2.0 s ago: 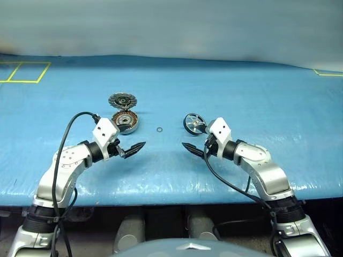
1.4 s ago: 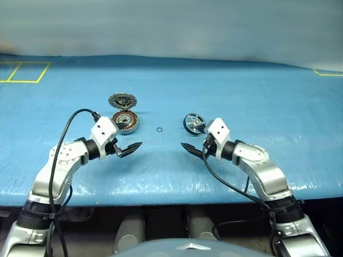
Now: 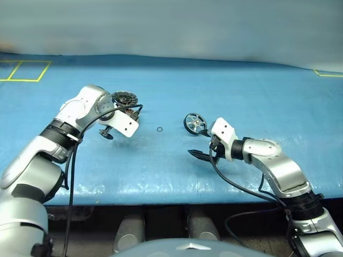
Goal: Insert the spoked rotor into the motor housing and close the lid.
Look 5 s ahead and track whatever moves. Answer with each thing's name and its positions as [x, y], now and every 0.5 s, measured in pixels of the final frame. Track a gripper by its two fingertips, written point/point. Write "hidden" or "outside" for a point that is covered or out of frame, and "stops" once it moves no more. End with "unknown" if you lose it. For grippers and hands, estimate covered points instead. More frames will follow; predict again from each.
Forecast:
motor housing with copper coils: [125, 122] [125, 122] [125, 121] [125, 121] [125, 121] [125, 122] [125, 122] [128, 129] [132, 135] [137, 144] [144, 151]
round metal housing lid: [124, 99] [124, 99] [124, 99] [124, 99] [124, 99] [125, 99] [123, 100] [127, 105] [131, 112] [137, 120] [144, 125]
left gripper: [130, 114]/[112, 139] [132, 113]/[116, 137] [131, 113]/[117, 135] [131, 113]/[117, 134] [132, 114]/[116, 137] [132, 115]/[117, 138] [131, 116]/[116, 138] [135, 122]/[120, 143] [139, 128]/[125, 149] [145, 135]/[132, 158] [154, 140]/[138, 165]
right gripper: [198, 132]/[188, 150] [197, 132]/[187, 151] [197, 133]/[187, 151] [196, 133]/[186, 152] [195, 134]/[186, 154] [193, 134]/[185, 153] [193, 134]/[185, 153] [195, 133]/[185, 152] [196, 132]/[184, 150] [197, 131]/[184, 147] [198, 130]/[183, 145]

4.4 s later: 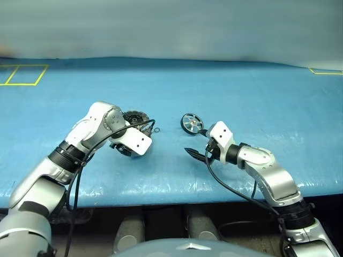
motor housing with copper coils: [136, 142] [142, 151] [152, 150] [152, 151] [149, 152] [147, 150] [150, 153] [147, 153] [147, 153] stops
round metal housing lid: [136, 119] [143, 125] [151, 123] [143, 129] hidden [137, 137] [145, 139] [141, 139] stops
left gripper: [144, 134]/[130, 156] [152, 140]/[137, 164] [160, 138]/[141, 168] [145, 133]/[136, 170] [155, 130]/[151, 158] [142, 131]/[151, 156] [136, 124]/[153, 145] [115, 114]/[135, 135] [109, 130]/[129, 146] [110, 135]/[130, 149] [111, 136]/[131, 149]
right gripper: [197, 131]/[184, 148] [197, 131]/[183, 146] [199, 130]/[183, 145] [196, 128]/[181, 143] [188, 124]/[174, 138] [177, 116]/[162, 129] [169, 112]/[155, 126] [168, 113]/[153, 126] [162, 121]/[150, 131] [154, 127]/[147, 134] [153, 129]/[149, 133]

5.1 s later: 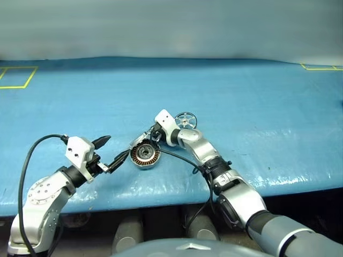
small dark ring washer: [152, 130] [163, 123] [155, 143] [146, 152] [144, 153] hidden hidden hidden hidden hidden [145, 153]
left gripper: [111, 137]/[131, 149] [122, 137]/[138, 153] [116, 139]/[132, 155] [112, 145]/[129, 160] [116, 146]/[132, 161] stops
right gripper: [153, 129]/[150, 132] [164, 121]/[161, 123] [155, 140]/[152, 146] [146, 148]/[145, 154] [144, 149]/[143, 154] [141, 150]/[140, 155] [140, 150]/[139, 155] [140, 151]/[140, 155] [141, 151]/[140, 155] [141, 153]/[140, 156] [143, 149]/[143, 152]

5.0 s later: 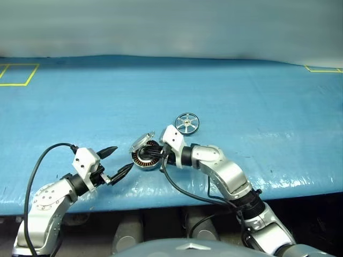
right gripper: [143, 149]/[143, 152] [147, 147]/[147, 149] [142, 153]/[141, 155] [144, 152]/[144, 154] [171, 137]/[170, 140] [193, 129]/[191, 133] [191, 130]/[189, 134] [189, 131]/[186, 135] [190, 131]/[188, 135] [188, 130]/[186, 133] [186, 128]/[184, 131]

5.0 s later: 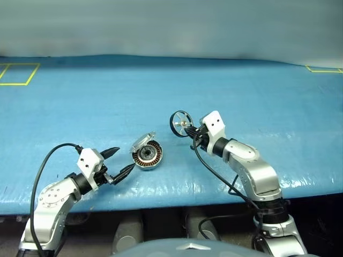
round metal housing lid: [143, 142] [142, 141] [139, 138] [137, 136] [138, 137] [139, 138] stops
spoked rotor: [182, 124] [171, 146] [156, 145] [146, 146] [147, 147] [149, 149] [149, 151] [149, 150] [147, 153] stops
right gripper: [186, 127]/[184, 130] [178, 147]/[176, 150] [164, 145]/[162, 149] [154, 146]/[152, 150] [155, 147]/[153, 151] [157, 148]/[155, 152] [156, 150]/[154, 155] [156, 149]/[155, 153] [156, 147]/[156, 154] [155, 142]/[154, 147] [153, 137]/[152, 140]

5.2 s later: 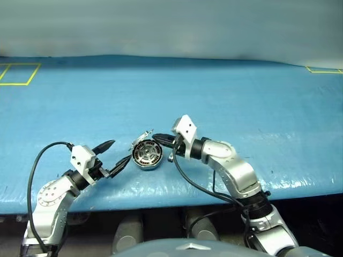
round metal housing lid: [141, 139] [142, 139] [143, 142] [146, 148] [148, 152] stops
left gripper: [115, 140]/[132, 155] [118, 132]/[126, 138] [139, 124]/[141, 126] [155, 140]/[156, 142] [155, 150]/[156, 153] [138, 145]/[140, 147] [128, 144]/[129, 145] stops
right gripper: [153, 135]/[152, 137] [177, 131]/[176, 133] [183, 138]/[182, 140] [183, 137]/[182, 138] [177, 133]/[176, 135] [163, 134]/[154, 146] [153, 136]/[141, 157] [151, 139]/[141, 158] [149, 140]/[140, 158] stops

